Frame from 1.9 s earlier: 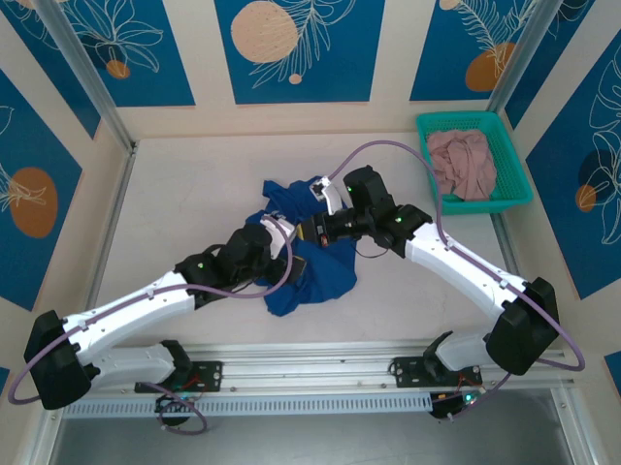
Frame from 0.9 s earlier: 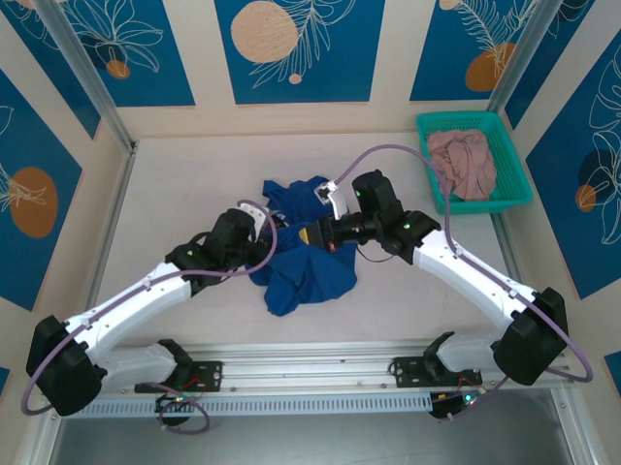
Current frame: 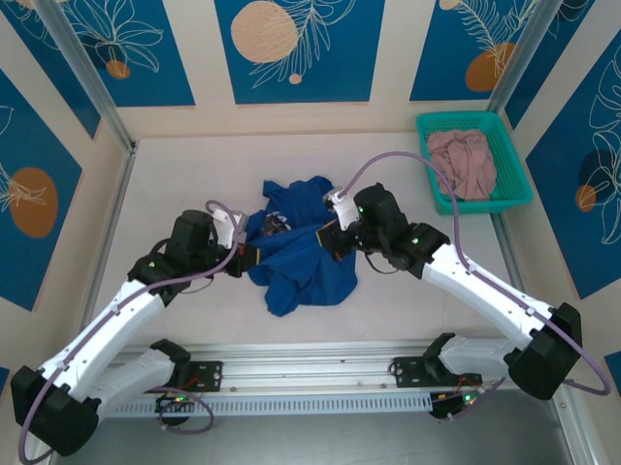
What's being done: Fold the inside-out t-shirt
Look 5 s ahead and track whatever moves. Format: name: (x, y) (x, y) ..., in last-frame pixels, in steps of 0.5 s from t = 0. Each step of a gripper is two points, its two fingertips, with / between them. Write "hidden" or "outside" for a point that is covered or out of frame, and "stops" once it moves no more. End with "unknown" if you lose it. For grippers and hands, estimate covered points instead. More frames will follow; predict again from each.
blue t-shirt: (304, 246) (305, 247) (306, 247) (306, 247) (306, 247) (305, 248) (304, 246) (302, 246) (298, 242) (287, 224) (287, 228)
robot's left gripper: (258, 253)/(258, 253) (270, 262)/(271, 262) (254, 254)/(270, 260) (262, 261)/(280, 269) (273, 267)/(273, 267) (280, 276)/(280, 276) (264, 252)/(264, 252) (240, 248)/(240, 248) (235, 247)/(235, 247) (203, 215)/(203, 215) (181, 179)/(181, 179)
robot's right gripper: (320, 232)/(320, 232) (322, 231)/(322, 231) (313, 233)/(313, 233) (312, 234)/(312, 234) (316, 239)/(318, 238) (327, 242)/(329, 241) (322, 232)/(332, 230) (340, 237)/(356, 236) (332, 241)/(346, 242) (363, 200)/(364, 200) (366, 214)/(370, 214)

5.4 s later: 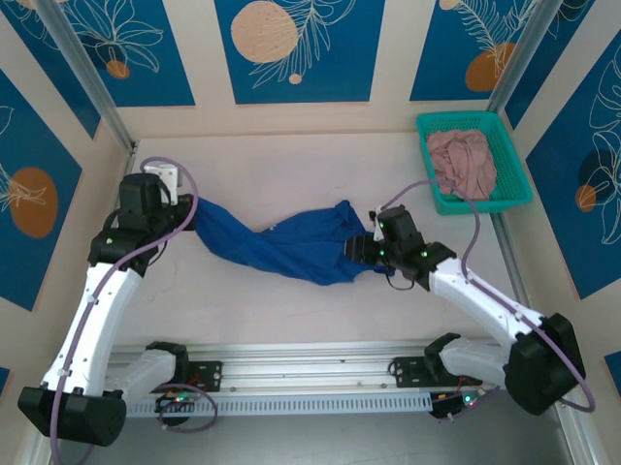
blue t-shirt: (292, 243) (299, 249) (300, 249) (294, 244) (284, 235) (277, 229) (278, 229) (278, 229) (278, 229) (278, 229) (279, 214)
robot's left gripper: (186, 201)/(186, 201) (194, 206)/(194, 206) (196, 206)/(196, 206) (171, 188)/(171, 188) (154, 177)/(154, 177) (172, 207)/(172, 207) (177, 208)/(177, 208) stops
robot's right gripper: (350, 246)/(368, 247) (342, 236)/(361, 236) (343, 219)/(350, 218) (371, 167)/(371, 167) (381, 152)/(382, 152) (354, 187)/(367, 188) (357, 220)/(375, 214) (366, 220)/(379, 214) (375, 214)/(382, 211) (370, 215)/(374, 214) (382, 192)/(382, 192)

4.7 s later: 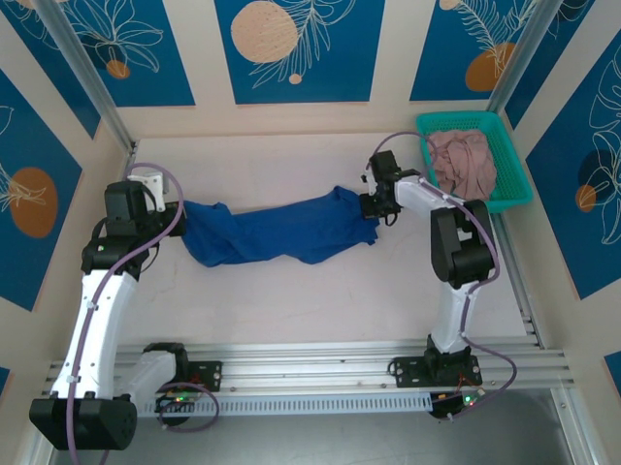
blue t-shirt: (278, 229) (281, 204) (282, 177) (269, 200) (278, 214) (263, 166) (260, 202) (285, 209) (281, 242) stops
robot's left gripper: (178, 209)/(178, 209) (178, 209)/(178, 209) (95, 120)/(95, 120) (35, 111)/(35, 111) (71, 81)/(71, 81) (64, 67)/(64, 67) outside (130, 57)/(130, 57) (185, 127)/(207, 121) (210, 200)/(231, 188) (213, 228)/(233, 216)
robot's right gripper: (370, 212)/(371, 212) (381, 186)/(382, 186) (453, 105)/(453, 105) (490, 126)/(491, 126) (490, 111)/(491, 111) (487, 100)/(488, 100) (528, 131)/(529, 131) (461, 83)/(462, 83) (391, 120)/(401, 122) (337, 220)/(347, 221) (358, 215)/(365, 219)

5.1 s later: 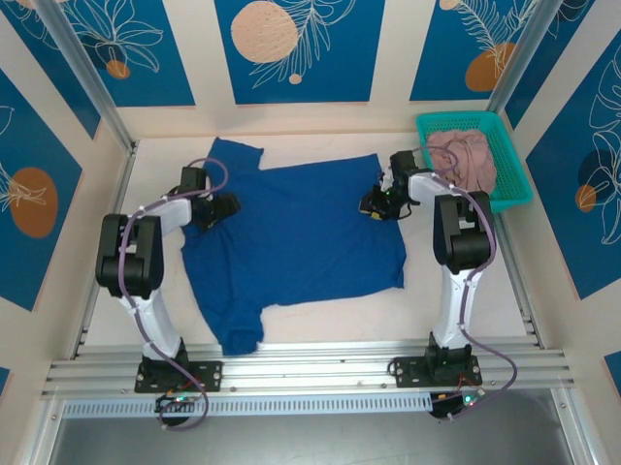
blue t-shirt: (284, 238) (284, 224) (284, 224) (284, 224) (284, 224) stops
robot's left gripper: (215, 221)/(235, 209) (224, 196)/(245, 185) (194, 225)/(219, 213) (179, 247)/(204, 232) (182, 254)/(207, 240) (198, 276)/(221, 263) (186, 269)/(212, 256) (220, 273)/(240, 268) (257, 292)/(272, 293) (262, 291)/(277, 291) (259, 286)/(269, 285)
robot's right gripper: (362, 210)/(369, 213) (376, 183)/(383, 187) (269, 275)/(280, 269) (240, 301)/(250, 297) (254, 288)/(255, 288) (269, 279)/(269, 279) (243, 259)/(243, 259) (258, 245)/(258, 245) (272, 249)/(273, 250) stops

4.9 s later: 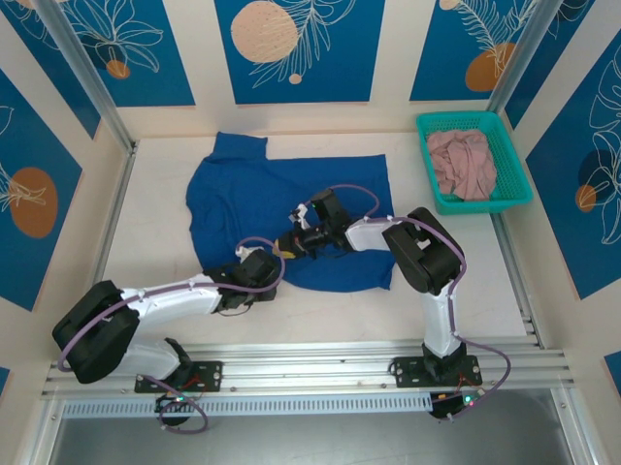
robot's left gripper: (259, 286)/(270, 285) (261, 284)/(264, 284) (233, 281)/(233, 281) (227, 282)/(227, 282) (263, 261)/(263, 261) (321, 263)/(321, 263) (331, 272)/(331, 272) (305, 267)/(305, 267) stops
robot's right gripper: (274, 251)/(274, 251) (274, 250)/(275, 251) (277, 253)/(277, 253) (284, 252)/(291, 255) (375, 272)/(389, 277) (382, 276)/(390, 280) (387, 277)/(388, 277) (389, 263)/(390, 263) (384, 250)/(390, 251) (363, 284)/(375, 287) (374, 263)/(376, 263)

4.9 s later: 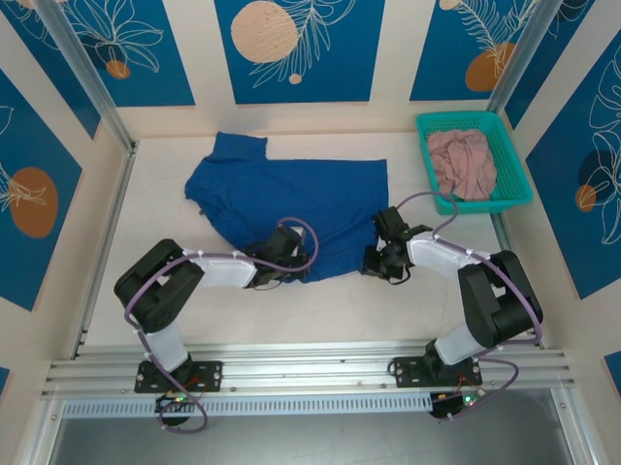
blue t-shirt: (289, 209) (289, 209) (288, 208) (288, 208) (288, 208) (288, 208) (288, 208) (288, 208) (285, 197) (269, 183) (254, 210)
robot's left gripper: (304, 264)/(304, 264) (304, 264)/(304, 264) (304, 264)/(304, 264) (304, 264)/(304, 264) (304, 264)/(304, 264) (304, 264)/(304, 264) (303, 265)/(303, 265) (303, 265)/(303, 265) (260, 233)/(260, 233) (125, 167)/(125, 167) outside
robot's right gripper: (367, 271)/(372, 272) (391, 242)/(395, 243) (367, 256)/(379, 260) (367, 254)/(372, 256) (379, 257)/(380, 257) (367, 258)/(368, 258) (367, 251)/(372, 254) (368, 251)/(371, 252) (383, 208)/(384, 209) (404, 165)/(404, 166) (497, 141)/(498, 141)

